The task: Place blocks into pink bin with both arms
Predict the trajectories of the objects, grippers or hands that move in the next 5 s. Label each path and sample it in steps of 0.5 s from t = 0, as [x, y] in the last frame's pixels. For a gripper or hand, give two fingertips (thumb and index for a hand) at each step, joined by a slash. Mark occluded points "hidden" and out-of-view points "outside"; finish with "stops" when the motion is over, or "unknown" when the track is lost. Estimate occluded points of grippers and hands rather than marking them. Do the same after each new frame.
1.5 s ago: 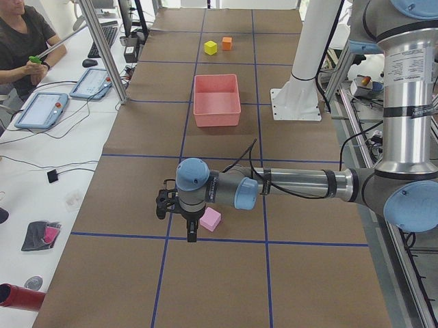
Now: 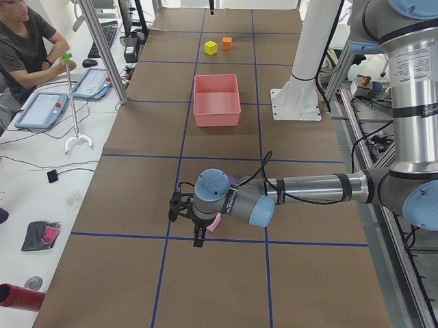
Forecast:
orange foam block: [227, 44] [227, 44] [227, 44] [227, 44] [227, 44] [226, 44] [225, 43] [224, 43] [212, 45] [216, 57] [220, 69]
hand on the right: [38, 71]/[34, 77] [38, 71]/[34, 77] [38, 71]/[34, 77] [38, 71]/[34, 77] [38, 71]/[34, 77] [38, 71]/[34, 77] [38, 71]/[34, 77] [38, 71]/[34, 77] [38, 71]/[34, 77] [39, 39]/[36, 38] [40, 7]/[38, 1]
robot's left gripper: [197, 241]/[201, 217] [197, 235]/[202, 212] [195, 229]/[200, 207] [196, 230]/[200, 208] [196, 230]/[200, 208] [196, 231]/[200, 208] [196, 231]/[200, 209] [201, 224]/[205, 204] [199, 226]/[208, 208] [204, 226]/[213, 208] [206, 225]/[215, 208]
robot's right gripper: [213, 16]/[212, 11] [218, 22]/[217, 17] [222, 31]/[223, 26] [225, 38]/[225, 33] [227, 42]/[227, 36] [228, 44]/[228, 38] [228, 45]/[228, 40] [224, 43]/[225, 39] [213, 45]/[215, 42] [213, 56]/[216, 54] [221, 70]/[224, 67]

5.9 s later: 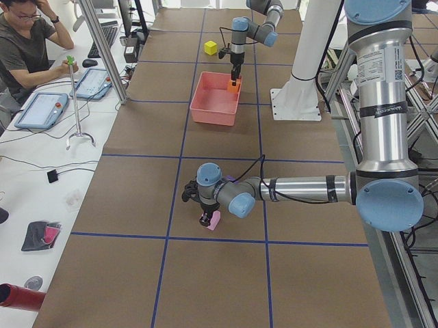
pink foam block: [211, 219] [209, 215] [208, 183] [206, 132] [212, 100] [219, 85] [219, 88] [220, 90] [221, 95] [222, 101] [222, 102]
hand on the right: [36, 5]/[31, 1] [35, 5]/[31, 1] [34, 5]/[30, 1] [34, 5]/[29, 1] [34, 5]/[29, 1] [34, 13]/[29, 10] [35, 40]/[31, 41] [37, 67]/[33, 72] [37, 72]/[33, 78] stops
robot's left gripper: [208, 224]/[214, 212] [206, 221]/[212, 210] [203, 197]/[207, 186] [202, 138]/[204, 127] [216, 97]/[216, 88] [220, 91]/[220, 84] [221, 94]/[221, 87] [221, 94]/[221, 87] [221, 94]/[221, 85] [220, 93]/[220, 83] [218, 99]/[220, 88]
robot's right gripper: [234, 87]/[237, 83] [229, 85]/[232, 79] [219, 65]/[225, 60] [212, 49]/[216, 44] [206, 41]/[209, 33] [202, 40]/[205, 32] [204, 43]/[208, 36] [207, 47]/[213, 40] [210, 51]/[216, 44] stops

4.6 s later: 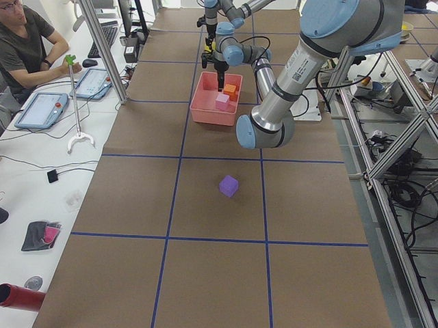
yellow foam block: [211, 48] [210, 48] [201, 51] [205, 58] [215, 67] [216, 73] [218, 79] [219, 85] [217, 86] [215, 88] [213, 89]
purple foam block: [229, 186] [229, 186] [229, 186] [229, 186] [229, 186] [229, 186] [229, 186] [229, 185] [229, 181] [229, 177] [229, 170]
robot's left gripper: [220, 92]/[219, 82] [219, 103]/[221, 91] [215, 134]/[221, 122] [209, 173]/[218, 159] [205, 193]/[217, 179] [208, 190]/[218, 174] [217, 185]/[225, 170] [220, 186]/[228, 172] [221, 189]/[228, 174] [223, 189]/[229, 178] [223, 173]/[227, 164]
robot's right gripper: [211, 51]/[217, 44] [211, 51]/[215, 46] [203, 53]/[208, 49] [205, 60]/[211, 56] [218, 70]/[222, 66] [223, 79]/[227, 74] [223, 82]/[227, 77] [223, 82]/[229, 75] [216, 73]/[223, 66] [208, 55]/[214, 49] [210, 51]/[214, 43]

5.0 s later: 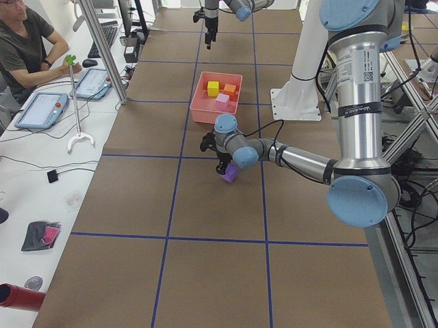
purple foam block: [229, 172] [220, 123] [220, 112] [221, 106] [220, 103] [219, 107] [217, 110] stops
robot's left gripper: [223, 174]/[228, 165] [214, 125]/[217, 116] [214, 96]/[216, 88] [216, 99]/[218, 92] [217, 105]/[219, 98] [218, 108]/[219, 101] [217, 108]/[220, 97] [215, 103]/[218, 91] [203, 129]/[210, 116] [189, 187]/[198, 168] [195, 219]/[200, 196]
robot's right gripper: [209, 51]/[214, 44] [210, 42]/[213, 34] [211, 37]/[213, 29] [211, 37]/[213, 29] [211, 38]/[214, 30] [211, 38]/[213, 30] [211, 38]/[213, 30] [210, 31]/[212, 23] [209, 12]/[210, 7] [212, 5]/[213, 0] [212, 7]/[213, 1]

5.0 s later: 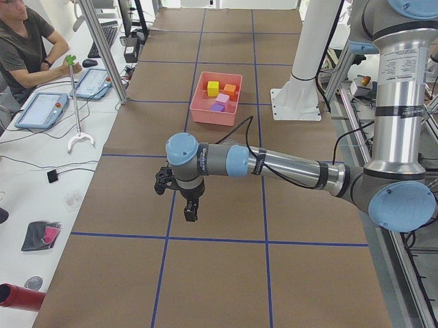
robot's left gripper: [195, 218]/[200, 196] [195, 229]/[200, 206] [196, 234]/[198, 210] stops

